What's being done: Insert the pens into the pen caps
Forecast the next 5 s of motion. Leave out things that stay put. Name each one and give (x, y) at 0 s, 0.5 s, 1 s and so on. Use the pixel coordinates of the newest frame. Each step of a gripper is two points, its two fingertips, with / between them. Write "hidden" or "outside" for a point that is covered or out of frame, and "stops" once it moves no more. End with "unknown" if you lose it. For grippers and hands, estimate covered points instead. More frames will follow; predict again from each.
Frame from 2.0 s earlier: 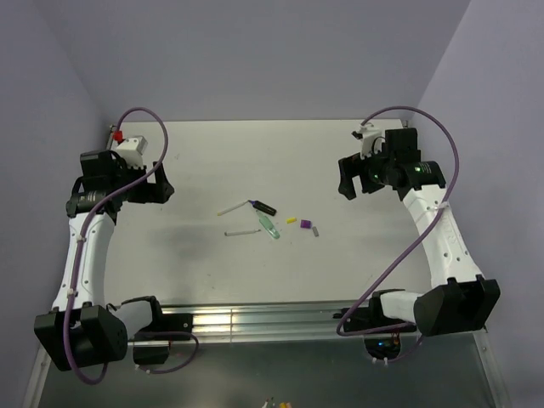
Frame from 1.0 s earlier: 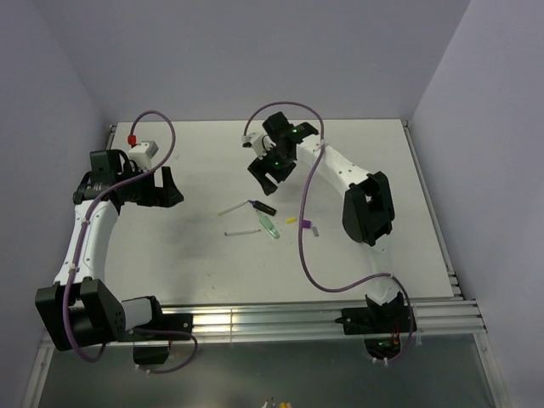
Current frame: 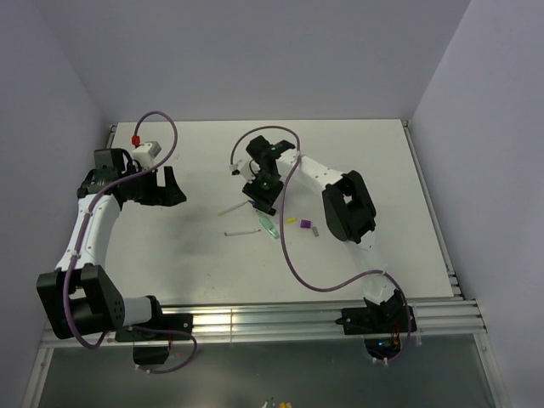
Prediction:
black highlighter with purple tip: (263, 207) (263, 207) (264, 207) (261, 162) (257, 152) (246, 157) (244, 163) (247, 169) (246, 164) (249, 164) (253, 166)
robot's left gripper: (161, 196)/(185, 198) (163, 197)/(186, 199) (161, 191)/(184, 191) (181, 165)/(198, 165) (221, 156)/(234, 154) (233, 153)/(244, 150) (245, 159)/(246, 158) (252, 168)/(252, 168) (252, 158)/(251, 159) (254, 157)/(253, 158) (259, 162)/(258, 162)
robot's right gripper: (265, 213)/(271, 203) (268, 216)/(273, 207) (271, 212)/(272, 211) (267, 176)/(270, 172) (260, 166)/(265, 163) (249, 172)/(254, 169) (244, 177)/(249, 173) (254, 181)/(263, 172) (254, 190)/(255, 187) (252, 186)/(253, 183) (251, 185)/(254, 182)

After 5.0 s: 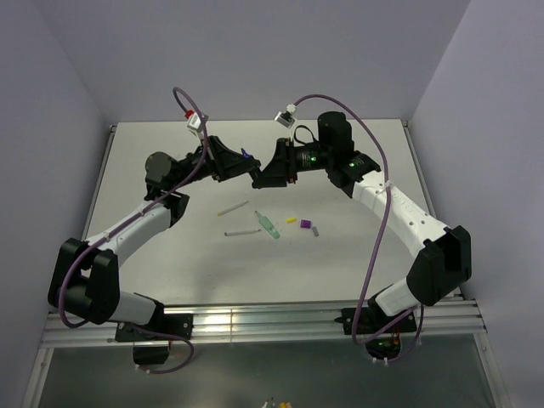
black highlighter with purple tip: (253, 167) (253, 167) (259, 164) (296, 155) (360, 166) (390, 185) (390, 190) (391, 191) (391, 186) (384, 176) (382, 174)
robot's left gripper: (259, 162)/(258, 162) (259, 162)/(259, 162) (260, 162)/(259, 163) (230, 125)/(238, 131) (280, 155)/(287, 172) (299, 208)/(300, 224) (309, 218)/(306, 236) (308, 216)/(306, 228) (310, 220)/(308, 226) (305, 227)/(303, 233) (304, 228)/(303, 235)
robot's right gripper: (251, 185)/(254, 182) (250, 187)/(251, 185) (250, 187)/(251, 186) (287, 171)/(288, 171) (356, 182)/(359, 182) (385, 201)/(387, 202) (386, 206)/(389, 206) (388, 207)/(390, 208) (387, 202)/(390, 203) (379, 192)/(381, 192) (378, 190)/(380, 191)

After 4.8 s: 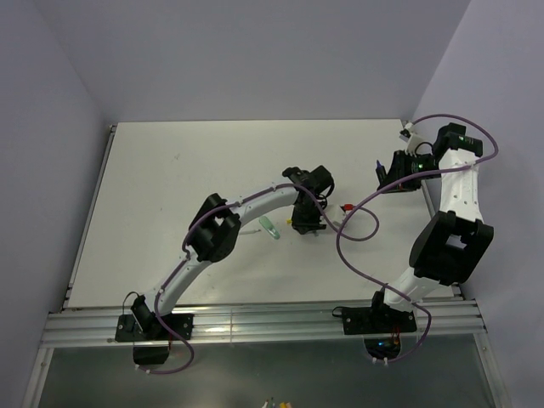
black highlighter with purple tip: (382, 174) (382, 173) (379, 166) (362, 138) (338, 115) (298, 119) (272, 122) (271, 122) (271, 124) (270, 126) (268, 122)
purple cap: hidden hidden hidden hidden (256, 123) (252, 96) (257, 89) (263, 94) (268, 103) (266, 111) (263, 104)
robot's left gripper: (304, 228)/(303, 235) (305, 228)/(303, 237) (306, 231)/(305, 237) (304, 217)/(305, 223) (251, 116)/(259, 118) (244, 78)/(251, 75) (250, 83)/(257, 79) (257, 89)/(265, 85) (262, 98)/(269, 95) (262, 107)/(269, 105) (260, 108)/(269, 106)
robot's right gripper: (378, 191)/(380, 191) (378, 189)/(380, 189) (377, 183)/(379, 184) (371, 148)/(373, 148) (335, 132)/(337, 132) (283, 135)/(285, 134) (267, 140)/(270, 139) (268, 141)/(270, 140) (268, 143)/(271, 142) stops

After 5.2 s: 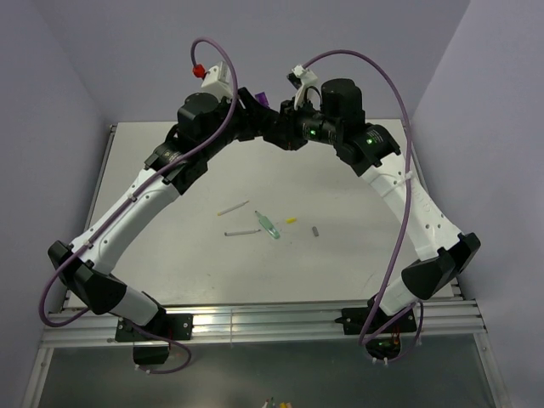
black highlighter with purple tip: (268, 119) (264, 119) (263, 128) (259, 143) (259, 145) (258, 145) (257, 145) (256, 147) (254, 147) (253, 149) (256, 160)
purple cap: (262, 100) (258, 99) (257, 112) (252, 128) (252, 129) (252, 129) (251, 131) (250, 132) (248, 133) (247, 135) (248, 147)
robot's left gripper: (264, 116)/(278, 113) (251, 116)/(273, 111) (230, 99)/(245, 107) (239, 115)/(245, 123) (243, 114)/(245, 120) (249, 118)/(251, 122) (252, 119)/(253, 123) (252, 119)/(253, 123) (254, 121)/(254, 123) (250, 120)/(251, 121) (252, 135)/(252, 138)
robot's right gripper: (264, 137)/(266, 135) (261, 136)/(263, 134) (261, 149)/(262, 147) (260, 165)/(260, 164) (259, 166)/(259, 164) (257, 168)/(257, 167) (256, 169)/(256, 167) (256, 169)/(256, 167) (256, 171)/(255, 170) (253, 168)/(254, 166) (259, 182)/(258, 181)

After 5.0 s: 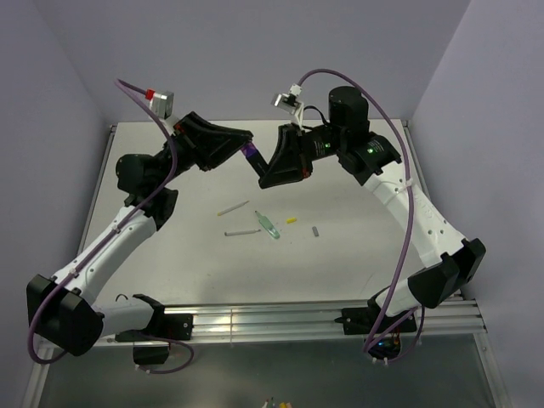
black highlighter with purple tip: (257, 161) (256, 153) (255, 153) (253, 153) (251, 147) (250, 140) (250, 134) (251, 124) (252, 114) hidden hidden
purple cap: (248, 148) (248, 139) (248, 139) (247, 139) (246, 131) (245, 121) (246, 115) (250, 108) (258, 107) hidden hidden
robot's left gripper: (252, 135)/(252, 138) (253, 129)/(253, 130) (252, 135)/(252, 136) (252, 129)/(252, 130) (252, 124)/(253, 125) (257, 132)/(259, 135) (256, 132)/(257, 133) (254, 105)/(256, 107) (254, 143)/(256, 147) (251, 164)/(252, 167) (254, 160)/(255, 164)
robot's right gripper: (259, 182)/(258, 181) (257, 174)/(257, 173) (256, 177)/(257, 176) (253, 174)/(253, 172) (248, 170)/(249, 168) (245, 156)/(246, 155) (244, 157)/(244, 156) (251, 165)/(256, 158) (301, 158)/(312, 153) (304, 161)/(316, 154) (311, 169)/(325, 161)

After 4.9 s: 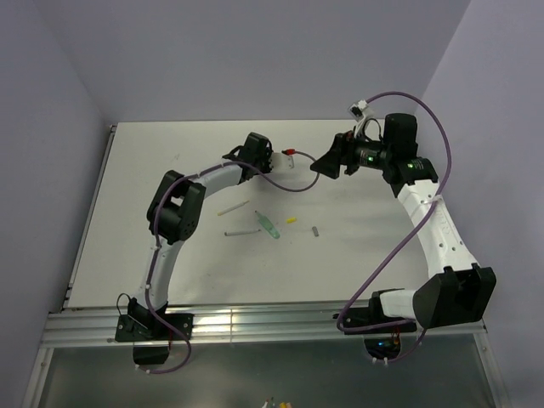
thin white pen with yellow end: (233, 208) (233, 208) (233, 208) (233, 208) (233, 208) (233, 208) (233, 208) (233, 208) (234, 208) (243, 195) (258, 157)
robot's left gripper: (254, 160)/(255, 164) (255, 158)/(256, 162) (255, 158)/(256, 165) (256, 165)/(258, 174) (254, 160)/(257, 174) (250, 176)/(250, 188) (232, 192)/(234, 200) (234, 198)/(237, 206) (239, 203)/(240, 205) (247, 198)/(249, 200) (264, 144)/(266, 144)
robot's right gripper: (311, 166)/(325, 159) (313, 175)/(327, 167) (315, 173)/(331, 166) (315, 171)/(331, 163) (318, 172)/(335, 164) (324, 183)/(341, 177) (326, 190)/(343, 185) (326, 192)/(343, 186) (327, 192)/(343, 187) (317, 186)/(330, 185) (280, 178)/(287, 178)

